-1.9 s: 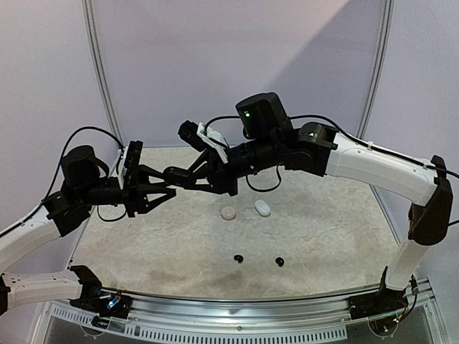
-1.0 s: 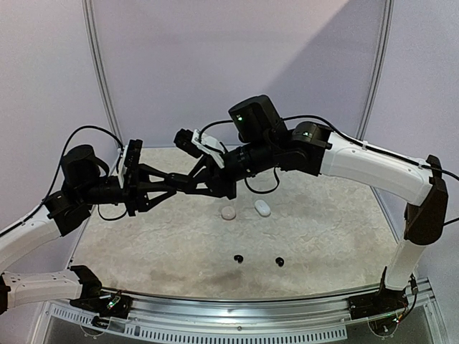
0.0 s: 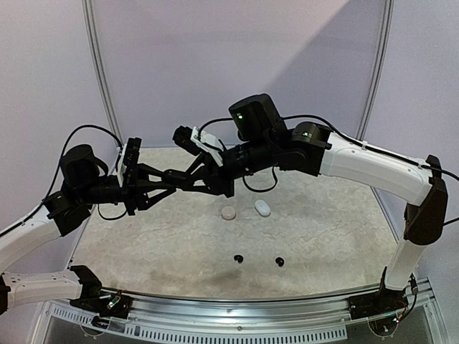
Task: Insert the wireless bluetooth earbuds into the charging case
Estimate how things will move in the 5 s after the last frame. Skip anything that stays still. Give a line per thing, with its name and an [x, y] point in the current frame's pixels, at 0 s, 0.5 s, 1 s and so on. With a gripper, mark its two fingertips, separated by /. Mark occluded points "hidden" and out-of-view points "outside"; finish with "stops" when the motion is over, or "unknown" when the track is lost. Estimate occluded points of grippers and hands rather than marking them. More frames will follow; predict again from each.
black charging case: [177, 178] [177, 181] [177, 183] [178, 188] [179, 188] [180, 185] stops
robot's left gripper: [174, 179]/[174, 188] [174, 178]/[174, 186] [174, 182]/[174, 191] [174, 190]/[174, 200] [175, 191]/[175, 200] [175, 186]/[176, 193] stops
robot's right gripper: [182, 187]/[184, 179] [182, 192]/[185, 174] [182, 189]/[188, 169] [183, 184]/[189, 164] [185, 181]/[192, 164] [199, 161]/[207, 152] [278, 223]/[286, 221] [285, 250]/[293, 249] [282, 258]/[289, 257] [278, 263]/[284, 261] [273, 265]/[276, 265]

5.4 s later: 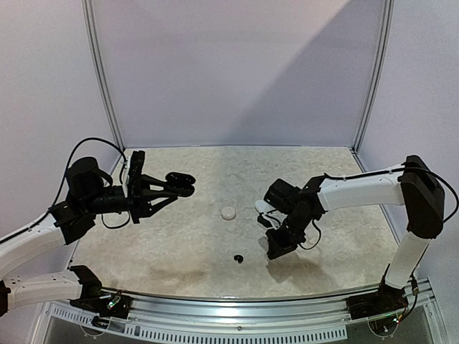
black charging case: [180, 184] [181, 190] [182, 197] [184, 205] [186, 209] [187, 209] [188, 208] [188, 207] [189, 205] [187, 199] [180, 192]
black earbud: [271, 255] [249, 215] [224, 200] [201, 191] [193, 204] hidden hidden hidden [194, 211] [193, 205] [186, 198]
robot's left gripper: [175, 188]/[176, 195] [176, 192]/[176, 201] [178, 195]/[177, 205] [181, 205]/[179, 216] [184, 210]/[182, 220] [184, 209]/[182, 219] [185, 208]/[183, 218] [185, 207]/[183, 217] [185, 206]/[184, 215] [184, 202]/[184, 209] [170, 189]/[171, 195]
robot's right gripper: [270, 257]/[273, 257] [249, 221]/[251, 219] [218, 180]/[218, 177] [204, 200]/[205, 196] [198, 216]/[198, 212] [197, 216]/[197, 212] [199, 214]/[199, 209] [199, 214]/[199, 205] [197, 211]/[198, 200] [203, 185]/[206, 173] [226, 212]/[233, 206]

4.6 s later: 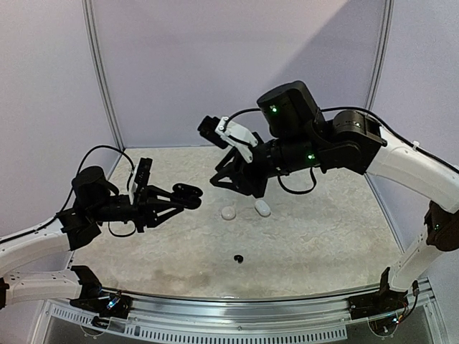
black charging case: [186, 196] [178, 190] [173, 187] [173, 187] [173, 188] [173, 188] [173, 188] [173, 189] [174, 190] [174, 192] [174, 194]
black earbud: [192, 203] [184, 196] [179, 192] [179, 193] [179, 193] [179, 193] [179, 194] [179, 194] [179, 196] hidden hidden
black earbud: [239, 259] [239, 259] [239, 259] [239, 259] [239, 259] [238, 259] [237, 260] [236, 257] [231, 210] hidden hidden
robot's left gripper: [182, 200]/[182, 206] [169, 190]/[170, 196] [168, 191]/[170, 196] [169, 192]/[170, 197] [169, 192]/[170, 197] [169, 192]/[170, 197] [169, 192]/[170, 198] [169, 192]/[170, 198] [169, 194]/[170, 200] [171, 194]/[171, 202] [171, 196]/[171, 204]
robot's right gripper: [212, 182]/[218, 170] [228, 230]/[233, 226] [239, 256]/[243, 254] [239, 250]/[243, 248] [238, 255]/[242, 252] [237, 257]/[242, 254] [236, 258]/[238, 257] [236, 258]/[237, 257] [230, 193]/[231, 192] [176, 163]/[177, 161] [165, 187]/[165, 185]

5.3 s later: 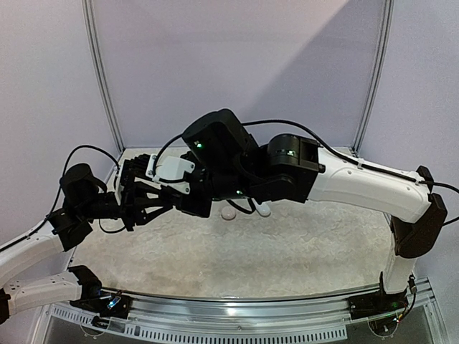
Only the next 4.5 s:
black charging case: [174, 196] [174, 197] [175, 200] [175, 202] [174, 204] [174, 204] [196, 218] [221, 233] [234, 239] [240, 237]
robot's left gripper: [172, 196]/[171, 205] [173, 199]/[172, 207] [172, 198]/[172, 205] [170, 201]/[171, 211] [169, 199]/[170, 209] [170, 203]/[170, 212] [170, 199]/[170, 214] [152, 182]/[170, 198] [144, 184]/[164, 196] [130, 184]/[152, 191]
robot's right gripper: [167, 189]/[167, 188] [168, 198]/[170, 190] [167, 195]/[170, 181] [176, 165]/[185, 156] [189, 201]/[202, 182] [182, 213]/[189, 191] [180, 214]/[182, 207] [227, 229]/[232, 228] [235, 243]/[245, 244] [245, 221]/[271, 222]

